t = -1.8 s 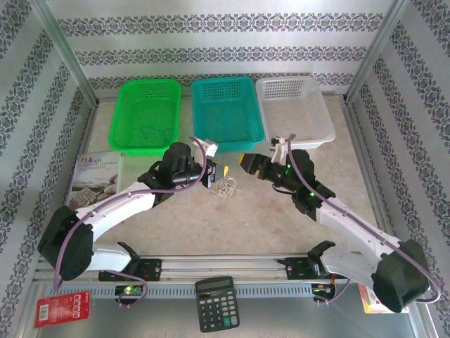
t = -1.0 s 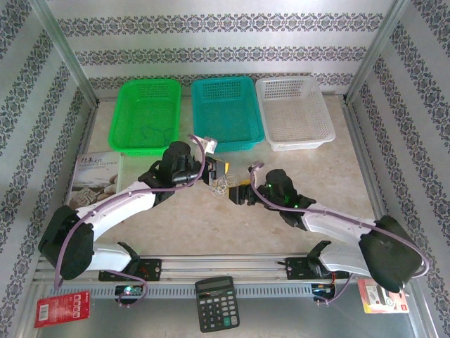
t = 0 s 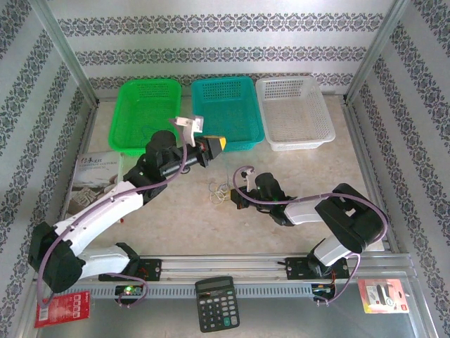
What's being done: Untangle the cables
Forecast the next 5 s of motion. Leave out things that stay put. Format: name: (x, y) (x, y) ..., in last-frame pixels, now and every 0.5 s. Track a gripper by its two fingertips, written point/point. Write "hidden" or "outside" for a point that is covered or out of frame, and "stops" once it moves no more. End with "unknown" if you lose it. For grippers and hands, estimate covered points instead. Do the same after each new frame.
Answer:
thin blue cable: (226, 161) (220, 136) (209, 115) (176, 110) (150, 108) (149, 121) (148, 131) stops
thin yellow cable: (221, 194) (224, 194) (226, 194) (226, 193) (226, 193) (229, 193) stops
tangle of white and yellow cables: (220, 194) (222, 194) (224, 195) (225, 195) (226, 194) (229, 195) stops
robot's left gripper: (225, 140)/(225, 140) (215, 114)/(215, 114) (183, 76)/(183, 77) (145, 63)/(145, 63) (135, 69)/(135, 69) (128, 90)/(148, 82) (137, 92)/(157, 82) (176, 136)/(196, 132) (200, 174)/(215, 175) (211, 179)/(223, 181) (216, 177)/(225, 178)
robot's right gripper: (230, 192)/(230, 192) (231, 192)/(231, 192) (234, 197)/(234, 197) (232, 197)/(239, 196) (233, 194)/(245, 192) (245, 188)/(260, 186) (255, 184)/(274, 186) (250, 192)/(263, 192) (246, 195)/(258, 195) stops

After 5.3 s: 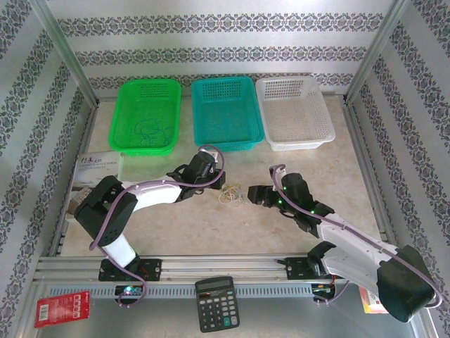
thin yellow cable: (231, 193) (226, 187) (226, 182) (226, 177) (228, 169) (231, 153) (234, 151) (235, 152) (222, 149) (210, 146) (206, 146)
thin yellow cable: (230, 192) (226, 187) (226, 184) (226, 180) (228, 183) (231, 188) stops
tangle of white and yellow cables: (231, 195) (226, 189) (226, 185) (227, 181) (230, 183) (233, 188) stops
robot's left gripper: (221, 176)/(223, 176) (223, 168)/(223, 168) (224, 164)/(224, 164) (226, 165)/(226, 165) (225, 148)/(225, 148) (212, 119)/(212, 119) (211, 126)/(211, 127) (208, 133)/(208, 133) (194, 127)/(194, 127) (194, 129)/(194, 129) (199, 131)/(199, 131)
robot's right gripper: (248, 189)/(260, 189) (238, 191)/(251, 190) (226, 185)/(239, 183) (225, 179)/(233, 178) (230, 184)/(234, 184) (235, 193)/(238, 193) (232, 188)/(242, 188) (247, 179)/(259, 180) (259, 186)/(271, 188) (246, 177)/(257, 177) (224, 170)/(235, 166)

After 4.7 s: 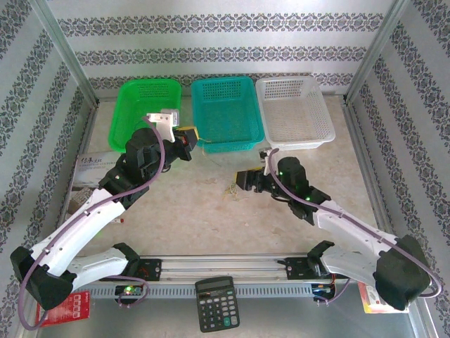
thin yellow cable: (205, 145) (207, 147) (209, 149) (209, 150) (222, 150) (233, 146) (251, 126) (278, 97) (298, 111) (297, 118) (296, 124)
robot's left gripper: (196, 129)/(196, 129) (201, 132)/(201, 132) (202, 132)/(202, 132) (202, 131)/(202, 131) (191, 137)/(191, 137) (190, 141)/(190, 141) (178, 141)/(201, 143) (177, 141)/(201, 142) (177, 142)/(200, 142) (180, 144)/(203, 144) (182, 169)/(204, 168)
robot's right gripper: (235, 174)/(247, 172) (220, 171)/(231, 166) (218, 173)/(228, 169) (223, 171)/(224, 171) (257, 157)/(257, 157) (271, 145)/(271, 145) (282, 109)/(282, 110) (312, 92)/(312, 92) (319, 102)/(323, 105) (297, 95)/(308, 102) (245, 150)/(256, 151)

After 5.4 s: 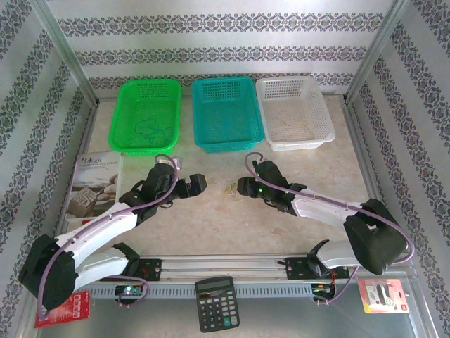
thin yellow cable: (232, 190) (232, 190) (232, 190) (231, 186) (230, 182) (229, 183) (228, 183) (227, 182) (225, 181) (225, 179) (224, 175)
tangle of white and yellow cables: (236, 189) (235, 189) (235, 189) (233, 186) (232, 183) stops
robot's left gripper: (184, 184)/(204, 180) (184, 182)/(205, 179) (185, 183)/(205, 180) (187, 183)/(207, 180) (191, 182)/(210, 177) (206, 174)/(216, 164) (217, 177)/(227, 167) (221, 177)/(230, 167) (221, 171)/(227, 164) (221, 166)/(223, 164) (223, 164)/(223, 164)
robot's right gripper: (240, 184)/(251, 184) (238, 182)/(247, 183) (238, 181)/(239, 181) (237, 171)/(237, 171) (241, 171)/(241, 171) (236, 172)/(237, 172) (234, 173)/(234, 173) (230, 172)/(230, 172) (227, 176)/(227, 176) (227, 177)/(227, 177) (219, 180)/(219, 180)

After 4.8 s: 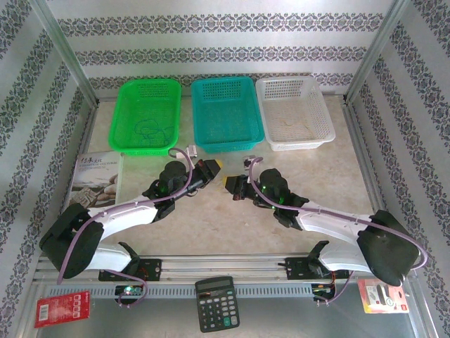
thin yellow cable: (224, 177) (224, 170) (224, 163) (225, 161) (225, 159) (225, 155) (225, 152) (236, 138) (277, 110) (283, 118) (282, 123)
robot's left gripper: (221, 163)/(221, 163) (224, 161)/(224, 161) (226, 158)/(226, 158) (228, 162)/(228, 162) (228, 162)/(229, 162) (229, 162)/(229, 162) (228, 164)/(233, 166) (225, 166)/(232, 169) (217, 166)/(228, 170) (212, 166)/(226, 169) (206, 167)/(222, 167)
robot's right gripper: (224, 179)/(224, 179) (213, 183)/(218, 182) (245, 168)/(254, 168) (238, 147)/(245, 151) (230, 142)/(235, 146) (233, 135)/(233, 135) (230, 124)/(230, 124) (238, 118)/(238, 118) (298, 82)/(298, 82) (297, 84)/(302, 90) (289, 83)/(296, 90)

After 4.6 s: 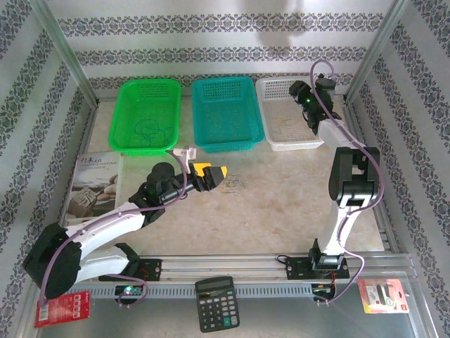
robot's left gripper: (211, 165)/(226, 169) (203, 168)/(220, 168) (192, 173)/(211, 168) (188, 178)/(206, 169) (191, 179)/(209, 171) (191, 180)/(210, 172) (196, 183)/(212, 175) (209, 186)/(219, 181) (215, 181)/(222, 178) (217, 181)/(220, 180) (223, 178)/(223, 178)
robot's right gripper: (295, 86)/(302, 93) (283, 85)/(290, 92) (241, 137)/(250, 139) (231, 184)/(241, 182) (225, 184)/(237, 182) (238, 185)/(238, 185) (240, 180)/(240, 180) (238, 180)/(238, 180) (235, 182)/(235, 182) stops

